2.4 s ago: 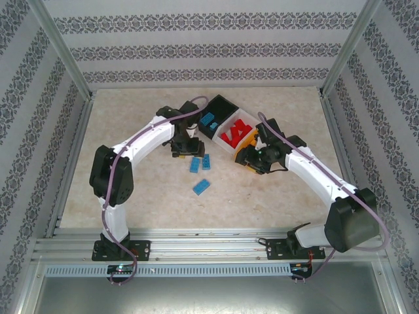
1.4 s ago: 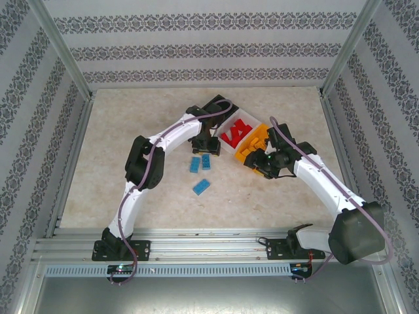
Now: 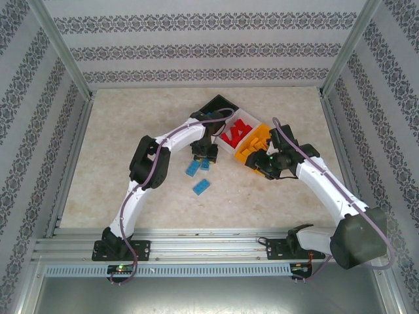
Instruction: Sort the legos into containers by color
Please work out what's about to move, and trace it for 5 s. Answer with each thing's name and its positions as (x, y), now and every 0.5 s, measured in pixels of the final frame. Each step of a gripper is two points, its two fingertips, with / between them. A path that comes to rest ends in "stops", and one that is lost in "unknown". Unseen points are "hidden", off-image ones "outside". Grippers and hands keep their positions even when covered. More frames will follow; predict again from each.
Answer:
blue lego brick: (206, 163) (205, 156) (211, 132) (220, 111) (221, 106) (224, 117) stops
robot's left gripper: (202, 162)/(210, 163) (203, 162)/(210, 161) (208, 133)/(213, 128) (219, 106)/(223, 100) (217, 106)/(221, 99) (206, 111)/(215, 99) (176, 135)/(197, 129) (176, 157)/(194, 165) (176, 159)/(193, 168) (182, 165)/(196, 174) (185, 169)/(192, 174)
robot's right gripper: (247, 166)/(257, 172) (247, 166)/(257, 172) (247, 165)/(256, 171) (250, 163)/(259, 169) (252, 163)/(262, 170) (253, 164)/(262, 171) (247, 164)/(256, 170) (242, 159)/(252, 165) (243, 162)/(253, 168) stops

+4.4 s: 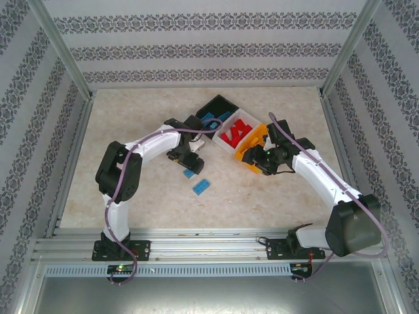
blue lego brick: (191, 170) (190, 170) (189, 165) (191, 131) (203, 109) (207, 106) (213, 111) (217, 115) stops
robot's left gripper: (180, 163)/(195, 172) (184, 169)/(193, 175) (185, 165)/(193, 166) (191, 130)/(196, 124) (201, 110)/(205, 104) (206, 106)/(210, 101) (210, 107)/(217, 97) (205, 116)/(216, 104) (196, 123)/(216, 122) (191, 168)/(207, 180) (195, 180)/(207, 190)
robot's right gripper: (244, 162)/(254, 168) (244, 163)/(254, 169) (245, 163)/(254, 169) (247, 164)/(256, 171) (248, 165)/(257, 172) (248, 166)/(258, 173) stops

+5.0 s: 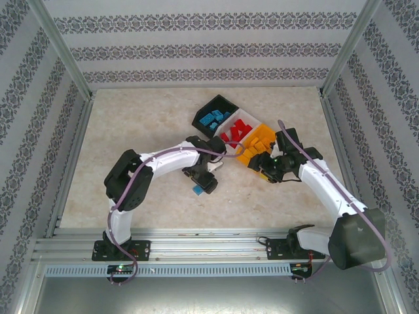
blue lego brick: (201, 186) (201, 186) (200, 187) (199, 187) (198, 187) (198, 187) (198, 187) (198, 187) (203, 168) (206, 159) (205, 159)
robot's left gripper: (195, 179)/(207, 190) (192, 186)/(202, 194) (193, 187)/(200, 192) (193, 187)/(200, 192) (194, 187)/(201, 191) (195, 183)/(205, 188) (193, 185)/(203, 191) (194, 187)/(199, 190) (197, 168)/(203, 169) (203, 167)/(207, 168) (202, 167)/(206, 169)
robot's right gripper: (250, 168)/(259, 175) (251, 169)/(260, 177) (251, 169)/(260, 177) (248, 169)/(257, 177) (243, 165)/(252, 172) (241, 166)/(250, 173) (240, 166)/(249, 173) (239, 165)/(249, 172) (231, 155)/(240, 162) (209, 156)/(218, 162) (206, 157)/(215, 164)

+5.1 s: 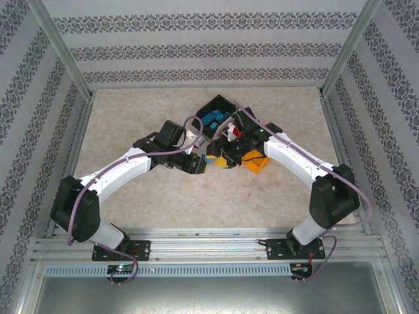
blue lego brick: (205, 160) (208, 160) (211, 162) (221, 157) (232, 118) (231, 86) (224, 87) (219, 98) (214, 108) stops
robot's left gripper: (202, 167)/(206, 169) (204, 167)/(209, 169) (203, 165)/(211, 169) (176, 145)/(193, 143) (166, 171)/(184, 162) (161, 169)/(179, 161) (150, 165)/(169, 158) (138, 170)/(158, 163) (134, 169)/(155, 163) (134, 169)/(154, 163) (135, 166)/(155, 159)
robot's right gripper: (206, 158)/(214, 164) (204, 155)/(208, 160) (207, 157)/(210, 160) (221, 154)/(224, 157) (236, 103)/(238, 107) (234, 72)/(237, 76) (226, 78)/(228, 82) (222, 84)/(225, 88) (219, 81)/(223, 89) (218, 81)/(224, 89) (221, 81)/(228, 90)

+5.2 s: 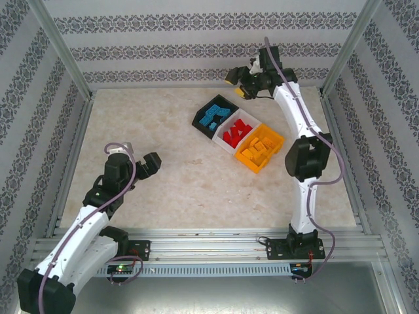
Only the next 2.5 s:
robot's left gripper: (136, 165)/(156, 157) (138, 158)/(157, 149) (145, 150)/(163, 140) (128, 146)/(150, 138) (113, 143)/(136, 138) (120, 148)/(143, 146)
robot's right gripper: (227, 81)/(236, 91) (245, 90)/(261, 103) (278, 104)/(296, 117) (279, 131)/(301, 135) (270, 144)/(291, 145) (271, 141)/(293, 142)

